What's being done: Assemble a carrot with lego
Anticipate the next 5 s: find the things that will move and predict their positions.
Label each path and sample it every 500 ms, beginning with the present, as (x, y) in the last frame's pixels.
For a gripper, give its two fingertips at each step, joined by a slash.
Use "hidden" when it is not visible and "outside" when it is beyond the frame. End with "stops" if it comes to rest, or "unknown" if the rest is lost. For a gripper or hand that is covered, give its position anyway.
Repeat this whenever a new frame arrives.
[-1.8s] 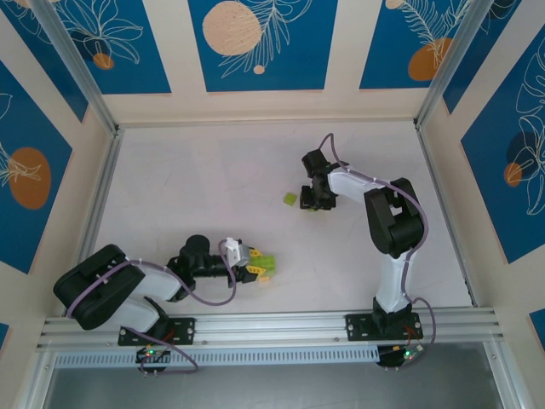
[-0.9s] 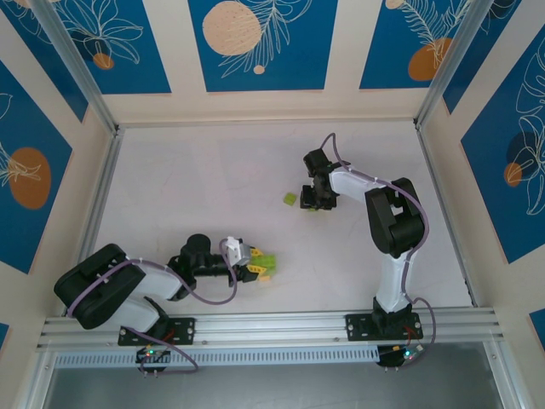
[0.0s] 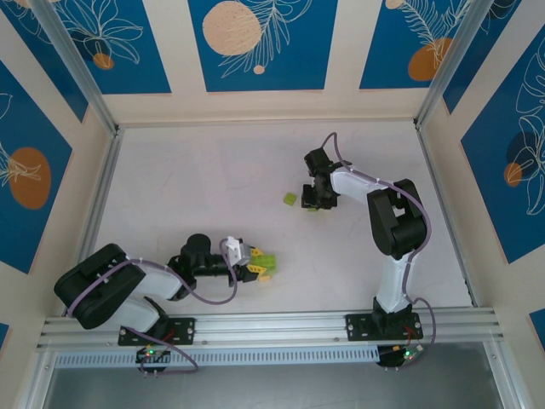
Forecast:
small green lego brick: (313, 206) (303, 223) (294, 239) (285, 251) (279, 255) (278, 257) (277, 258) (277, 259) (277, 260) (276, 261) (274, 265)
robot's right gripper: (308, 204)/(319, 205) (309, 202)/(318, 202) (291, 230)/(301, 229) (276, 251)/(287, 250) (272, 250)/(283, 250) (273, 253)/(283, 253) (271, 254)/(281, 254) (271, 257)/(281, 256) (273, 257)/(283, 256) (273, 258)/(283, 257) (268, 262)/(288, 258)

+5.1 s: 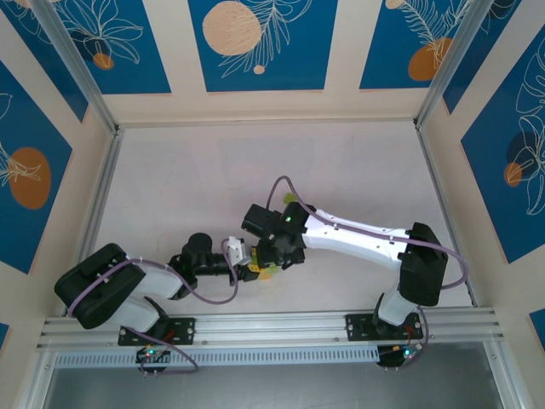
small green lego brick: (273, 266) (275, 259) (276, 257) (276, 256) (276, 254) (275, 249) (272, 247) (265, 244) (258, 245) (254, 248) (254, 248)
robot's left gripper: (264, 257)/(266, 266) (265, 256)/(267, 267) (265, 253)/(268, 283) stops
robot's right gripper: (268, 262)/(289, 258) (277, 249)/(302, 246) (293, 260)/(317, 257) (284, 273)/(307, 269) (291, 267)/(314, 265) (293, 257)/(315, 256) (289, 249)/(310, 247) (281, 240)/(301, 238) (267, 238)/(287, 234) (266, 240)/(286, 235) (273, 235)/(294, 231)

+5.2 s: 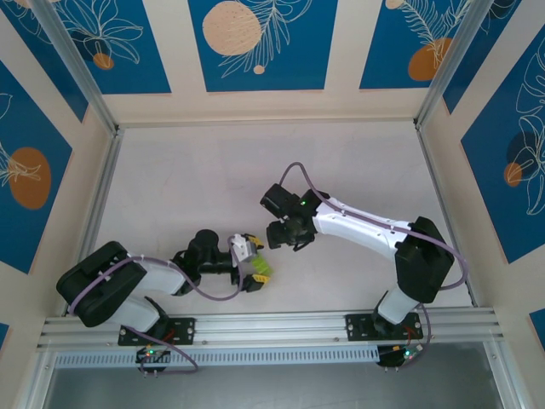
robot's right gripper: (277, 241)/(298, 237) (280, 240)/(301, 236) (282, 237)/(303, 233) (272, 230)/(293, 227) (263, 231)/(283, 227) (263, 230)/(283, 226) (271, 228)/(291, 225) (266, 236)/(286, 232) (263, 237)/(283, 232) (275, 224)/(296, 220) (280, 225)/(300, 222)

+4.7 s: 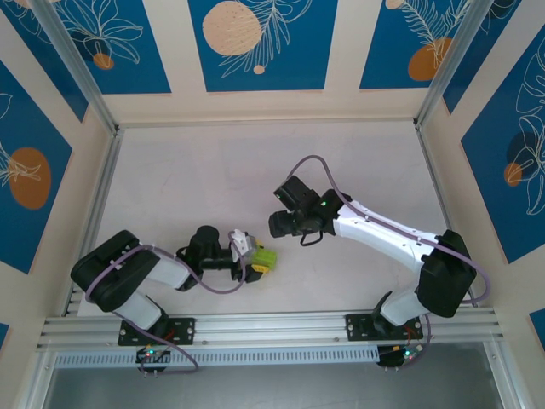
small green lego brick: hidden hidden (290, 199) (290, 199) (290, 199) (288, 199) (288, 199) (287, 208) (286, 221) (284, 240) (283, 251)
robot's right gripper: (277, 227)/(298, 223) (281, 225)/(302, 221) (291, 218)/(311, 214) (280, 198)/(299, 197) (282, 195)/(300, 197) (281, 195)/(296, 198) (284, 195)/(294, 197) (291, 199)/(299, 200) (282, 218)/(290, 217) (278, 242)/(286, 241) (279, 246)/(287, 246)

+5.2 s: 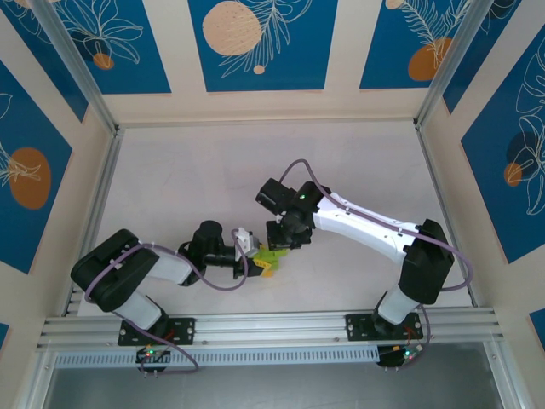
green and orange lego assembly: (267, 261) (267, 261) (267, 261) (267, 261) (268, 260) (270, 259) (269, 249) (268, 238) (272, 243) (276, 249) (275, 244)
small green lego brick: (282, 251) (281, 251) (280, 251) (280, 252) (281, 252) (282, 250) (279, 236) (275, 218) (275, 222) (276, 228) hidden
robot's left gripper: (269, 254)/(270, 264) (269, 254)/(270, 264) (270, 254)/(271, 264) (270, 254)/(271, 264) (270, 254)/(271, 264) (271, 254)/(272, 263) (272, 246)/(274, 256) (267, 225)/(272, 252) (268, 223)/(273, 250) (249, 224)/(264, 245) (216, 207)/(241, 225)
robot's right gripper: (277, 247)/(284, 246) (275, 248)/(283, 247) (275, 248)/(282, 248) (277, 249)/(284, 249) (277, 249)/(284, 249) (272, 252)/(294, 250) (292, 224)/(318, 223) (297, 230)/(321, 230) (295, 233)/(318, 233) (301, 268)/(321, 264) (293, 273)/(310, 268)

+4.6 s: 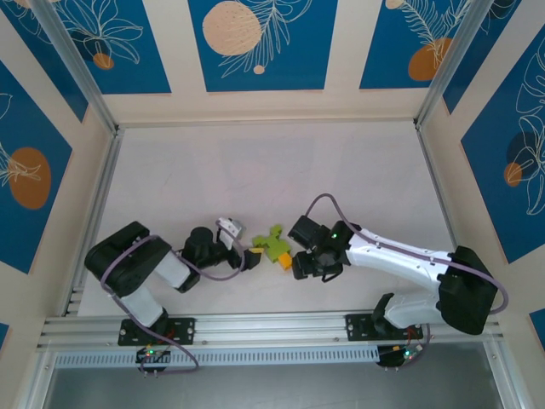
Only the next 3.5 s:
green and orange lego assembly: (278, 251) (274, 242) (271, 233) stops
small green lego brick: (259, 241) hidden hidden hidden hidden (261, 212) stops
small green lego brick: (276, 230) hidden hidden hidden hidden (282, 215) stops
robot's left gripper: (245, 230)/(262, 248) (204, 207)/(230, 223) (207, 219)/(233, 233) (157, 206)/(189, 204) (152, 206)/(182, 203) (161, 195)/(189, 196) stops
robot's right gripper: (301, 271)/(320, 268) (288, 270)/(305, 265) (271, 255)/(287, 249) (283, 209)/(308, 203) (335, 206)/(361, 203) (346, 200)/(372, 200) (345, 192)/(372, 192) (344, 192)/(372, 191)

